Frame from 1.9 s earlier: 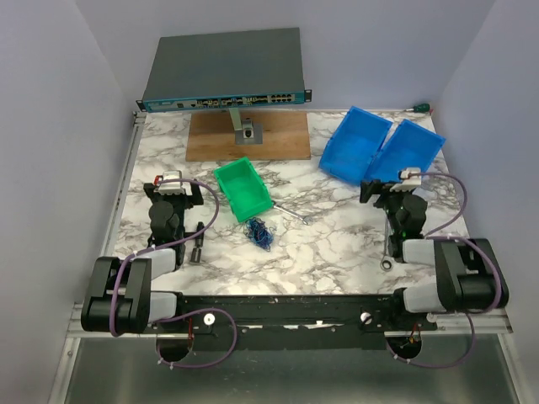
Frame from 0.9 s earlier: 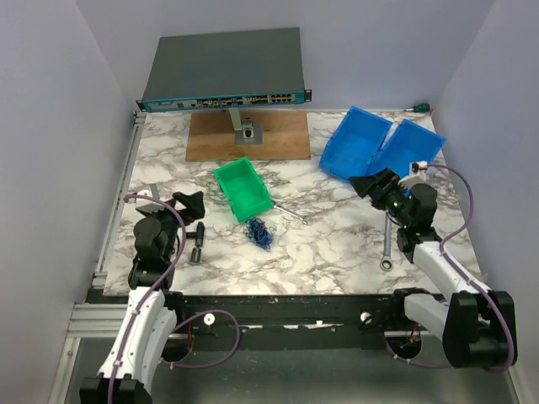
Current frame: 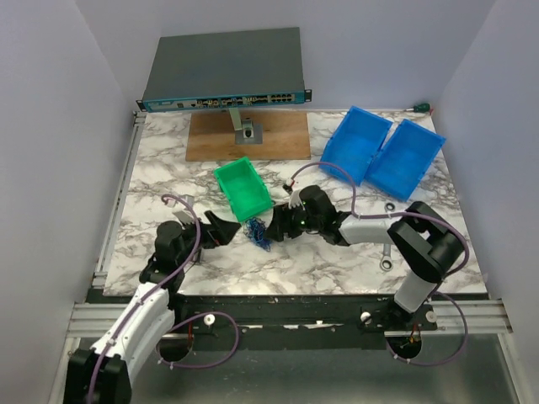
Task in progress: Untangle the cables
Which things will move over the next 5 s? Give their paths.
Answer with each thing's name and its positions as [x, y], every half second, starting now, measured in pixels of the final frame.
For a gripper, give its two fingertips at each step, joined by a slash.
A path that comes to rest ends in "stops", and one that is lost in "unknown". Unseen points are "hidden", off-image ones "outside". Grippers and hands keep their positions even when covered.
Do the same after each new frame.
tangled blue and black cables: [259, 233] [261, 233] [271, 226] [285, 218] [285, 228] [289, 230] [307, 220] [309, 217] [286, 221] stops
single thin dark cable: [259, 233] [261, 233] [271, 226] [285, 218] [285, 228] [289, 230] [307, 220] [309, 217] [286, 221] stops
robot's left gripper: [221, 225]/[239, 223] [237, 232]/[255, 233] [248, 232]/[257, 233] [254, 233]/[255, 233] [259, 231]/[275, 229] [275, 227]/[275, 227] [251, 228]/[251, 228] [225, 216]/[225, 216] [228, 222]/[228, 222] [243, 226]/[256, 225] [265, 216]/[282, 215]
robot's right gripper: [264, 235]/[277, 230] [270, 234]/[270, 234] [281, 225]/[281, 225] [295, 215]/[295, 215] [290, 225]/[290, 225] [293, 232]/[294, 231] [325, 217]/[325, 217] [325, 209]/[348, 215] [285, 169]/[310, 174] [292, 179]/[318, 182] [288, 204]/[309, 200]

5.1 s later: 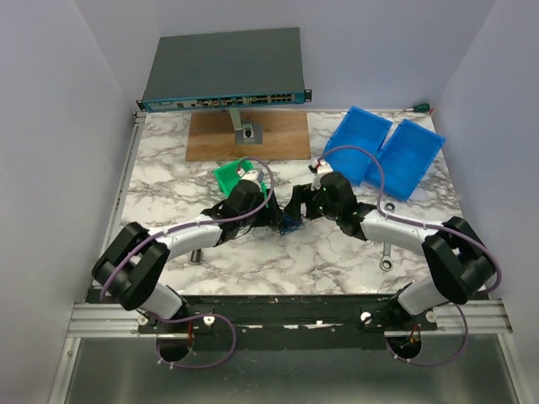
tangled blue and black cables: [288, 221] [285, 221] [287, 178] [293, 185] [291, 213] [283, 204] [276, 195] [269, 186] [265, 185] [269, 186] [286, 184]
single thin dark cable: [288, 221] [285, 221] [287, 178] [293, 185] [292, 212] [285, 203] [278, 193] [270, 184] hidden hidden [289, 182]
robot's left gripper: [267, 215]/[283, 215] [275, 216]/[275, 216] [267, 224]/[267, 224] [262, 216]/[276, 214] [268, 202]/[289, 200] [281, 206]/[281, 206] [270, 209]/[270, 209] [270, 195]/[270, 195] stops
robot's right gripper: [285, 210]/[305, 204] [292, 215]/[292, 215] [299, 171]/[300, 171] [305, 181]/[306, 181] [301, 204]/[302, 204] [296, 204]/[296, 204] [291, 191]/[292, 191] [280, 170]/[281, 170] [281, 160]/[282, 160] [291, 160]/[291, 160] [309, 168]/[310, 168]

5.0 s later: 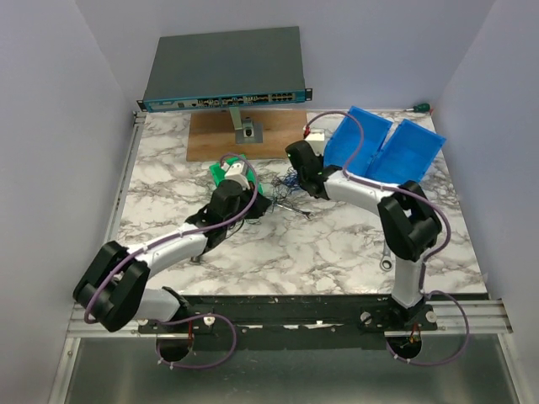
tangled blue and black cables: [286, 184] [296, 182] [296, 175] [287, 223] [282, 231] [278, 232] [276, 230] [277, 231] [275, 226] [272, 219] [277, 229]
single thin dark cable: [289, 182] [301, 178] [302, 172] [291, 218] [286, 224] [283, 225] [280, 221] [282, 222] [286, 216] [291, 209] [287, 224]
robot's left gripper: [270, 201]/[270, 201] [238, 214]/[238, 214] [217, 214]/[217, 214] [234, 215]/[258, 221] [271, 207]/[284, 213] [274, 214]/[274, 214] [274, 212]/[274, 212] [278, 213]/[278, 213] [239, 197]/[239, 197] [227, 203]/[227, 203] [266, 215]/[266, 215]
robot's right gripper: [311, 169]/[311, 169] [319, 168]/[319, 168] [323, 162]/[324, 162] [301, 200]/[301, 200] [292, 206]/[292, 206] [294, 218]/[310, 211] [293, 218]/[307, 209] [287, 223]/[293, 218] [342, 199]/[342, 199] [359, 201]/[360, 202] [297, 221]/[313, 209]

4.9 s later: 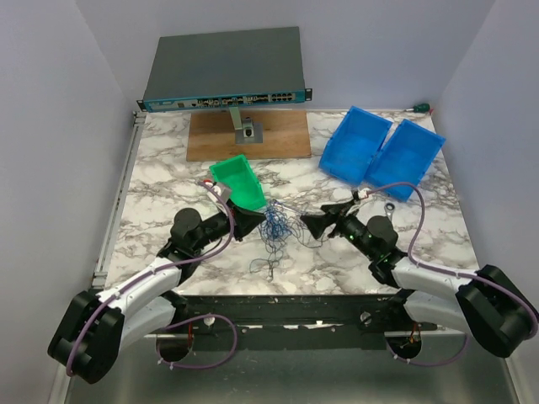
tangled blue and black cables: [276, 230] [284, 227] [292, 225] [291, 219] [289, 229] [289, 230] [290, 231] [290, 232] [291, 235] [295, 235] [299, 236]
single thin dark cable: [286, 224] [293, 222] [299, 221] [303, 215] [303, 224] [303, 226] [303, 226] [303, 227] [303, 232] [305, 234] [307, 236]
robot's left gripper: [265, 215]/[265, 215] [275, 221]/[275, 221] [266, 215]/[266, 215] [230, 206]/[230, 206] [247, 207]/[247, 207] [254, 208]/[254, 208] [258, 210]/[258, 210] [259, 211]/[259, 211] [264, 212]/[265, 212] [253, 202]/[271, 213] [264, 213]/[278, 222]
robot's right gripper: [302, 216]/[320, 206] [284, 233]/[294, 217] [301, 208]/[304, 207] [344, 199]/[347, 201] [334, 207]/[350, 209] [316, 205]/[334, 201] [295, 174]/[315, 171] [283, 213]/[302, 208] [288, 223]/[291, 222] [300, 210]/[301, 209] [297, 212]/[298, 212]

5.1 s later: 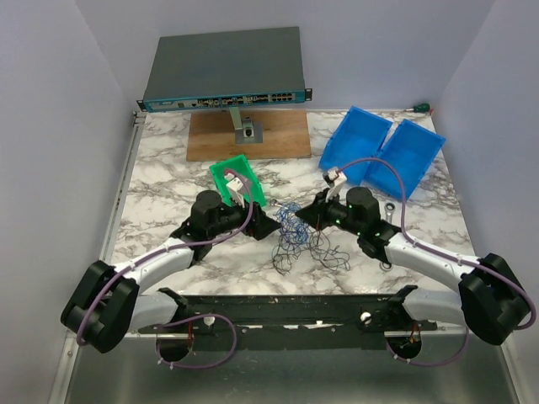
tangled blue and black cables: [299, 236] [299, 237] [299, 237] [299, 237] [295, 241] [291, 243] [287, 244] [284, 225] [275, 229] [276, 231] [287, 230]
single thin dark cable: [307, 236] [307, 237] [307, 237] [307, 237] [303, 241] [299, 243] [296, 247] [293, 224] [292, 224] [298, 229] [307, 220]
robot's left gripper: [267, 213]/[281, 223] [271, 211]/[285, 222] [269, 209]/[284, 217] [280, 214]/[289, 219] [282, 221]/[282, 221] [282, 221]/[282, 221] [282, 221]/[282, 221] [234, 199]/[235, 199] [194, 205]/[194, 205] [221, 203]/[221, 203] [250, 207]/[268, 221]
robot's right gripper: [297, 212]/[297, 212] [293, 213]/[294, 212] [293, 213]/[294, 212] [292, 212]/[293, 211] [282, 222]/[294, 215] [283, 224]/[298, 219] [279, 226]/[290, 221] [347, 200]/[348, 200] [392, 201]/[393, 201] [364, 190]/[364, 190] [328, 183]/[328, 183]

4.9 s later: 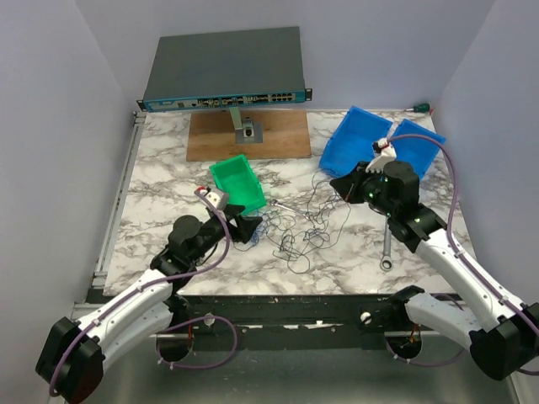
tangled blue and black cables: [287, 230] [288, 229] [287, 236] [286, 239] [286, 239] [286, 239] [286, 239] [284, 239] stops
single thin dark cable: [307, 221] [307, 218] [304, 227] [301, 231] [301, 231] [300, 228] [297, 209] [307, 173] [321, 138] [325, 122] [353, 67]
robot's left gripper: [246, 207]/[262, 217] [269, 211]/[282, 230] [281, 212]/[291, 230] [272, 208]/[285, 222] [270, 208]/[284, 222] [269, 209]/[284, 222] [268, 208]/[283, 221] [268, 206]/[284, 216] [274, 210]/[290, 221] [278, 201]/[298, 217] [291, 204]/[291, 204]
robot's right gripper: [333, 182]/[333, 182] [316, 181]/[316, 181] [300, 192]/[307, 187] [312, 200]/[332, 199] [307, 219]/[324, 218] [298, 223]/[303, 222] [305, 187]/[306, 187] [333, 124]/[333, 124] [352, 68]/[353, 68] [345, 72]/[345, 72] [374, 51]/[375, 51]

